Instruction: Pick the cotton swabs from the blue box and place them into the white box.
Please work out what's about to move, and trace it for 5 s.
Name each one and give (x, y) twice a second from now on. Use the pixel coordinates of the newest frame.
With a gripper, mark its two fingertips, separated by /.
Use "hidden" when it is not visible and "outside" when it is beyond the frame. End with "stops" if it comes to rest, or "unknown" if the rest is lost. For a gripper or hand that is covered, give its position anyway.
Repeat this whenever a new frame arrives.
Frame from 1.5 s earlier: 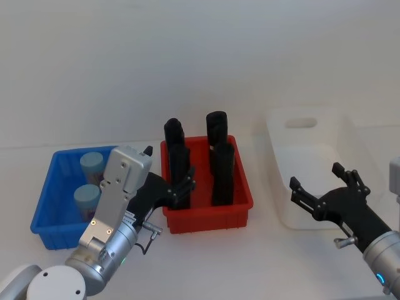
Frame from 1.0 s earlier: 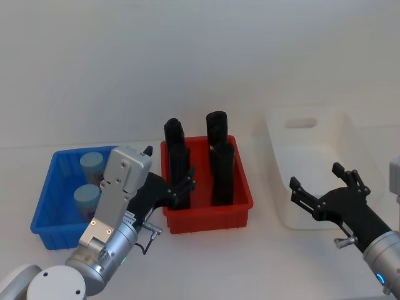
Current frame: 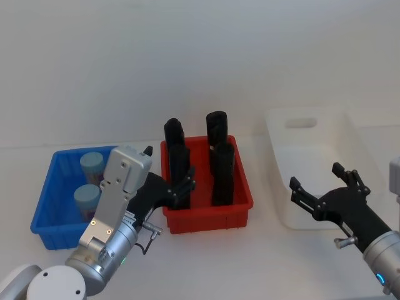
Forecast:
cotton swab jar with light blue lid: (89, 203) (89, 203) (89, 203) hidden hidden (89, 203) (89, 203) (88, 202) (91, 194) (103, 175) (128, 163)
robot's left gripper: (149, 152)/(190, 171) (149, 152)/(190, 171) (140, 154)/(180, 172) (113, 162)/(152, 176) (88, 170)/(124, 181) (73, 181)/(109, 189) (70, 186)/(104, 193) (76, 188)/(99, 192) (77, 179)/(100, 184) (91, 152)/(114, 160) (117, 136)/(139, 147)

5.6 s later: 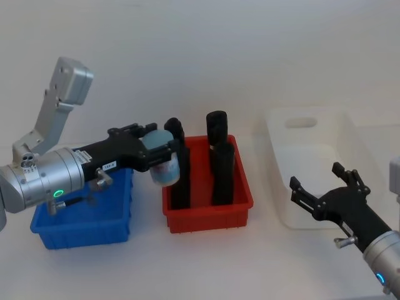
cotton swab jar with light blue lid: (161, 158) (176, 159) (179, 159) (180, 159) (181, 159) (181, 159) (181, 159) (181, 159) (204, 154) (243, 146) (281, 139)
robot's left gripper: (155, 131)/(175, 145) (171, 130)/(189, 146) (175, 130)/(193, 147) (176, 130)/(194, 147) (177, 130)/(194, 147) (177, 130)/(194, 147) (177, 130)/(194, 147) (174, 128)/(196, 150) stops
robot's right gripper: (293, 181)/(333, 167) (283, 184)/(322, 167) (249, 191)/(284, 167) (209, 200)/(240, 169) (191, 195)/(221, 163) (175, 190)/(204, 158) (167, 182)/(189, 157) (167, 177)/(185, 157) (174, 173)/(192, 154) (213, 160)/(233, 144) (264, 150)/(286, 138)

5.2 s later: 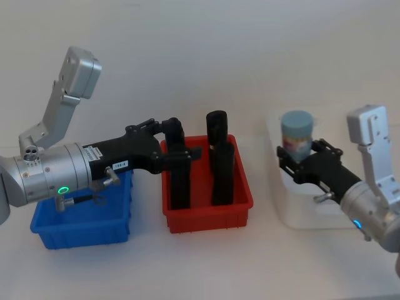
cotton swab jar with light blue lid: (297, 136) (323, 174) (339, 196) (339, 196) (339, 196) (339, 196) (339, 196) (339, 196) (339, 196) hidden hidden
robot's left gripper: (172, 127)/(198, 152) (172, 127)/(198, 152) (172, 127)/(198, 152) (172, 127)/(198, 152) (172, 128)/(198, 154) (168, 135)/(199, 160) (163, 141)/(197, 165) (157, 147)/(195, 169) (151, 151)/(191, 171) stops
robot's right gripper: (281, 150)/(304, 140) (313, 162)/(337, 155) (315, 167)/(350, 157) (322, 150)/(359, 141) (324, 142)/(363, 134) (311, 159)/(351, 148) (297, 176)/(337, 162) (293, 181)/(333, 167) stops

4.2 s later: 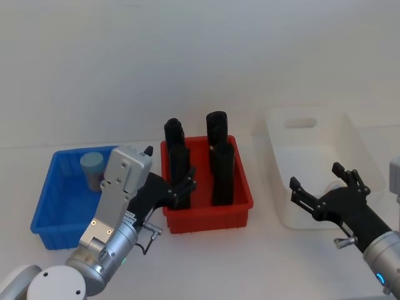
black roll of bags: (223, 174) (223, 174) (223, 174) (223, 174) (223, 174) (223, 174) (223, 174) (223, 174) (224, 166) (233, 140) (263, 119)
robot's right gripper: (293, 181)/(333, 167) (293, 181)/(333, 167) (287, 179)/(327, 163) (269, 173)/(304, 155) (242, 168)/(273, 148) (222, 170)/(250, 149) (211, 172)/(237, 149) (210, 165)/(229, 149) (212, 151)/(226, 140) (225, 124)/(238, 115) (258, 101)/(272, 94)

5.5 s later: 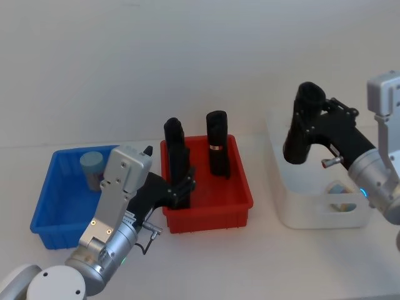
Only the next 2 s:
black roll of bags: (304, 123) (317, 141) (321, 173) (325, 199) (326, 202)
robot's right gripper: (299, 104)/(313, 98) (310, 122)/(325, 116) (298, 135)/(327, 123) (294, 134)/(332, 118) (295, 133)/(332, 117)

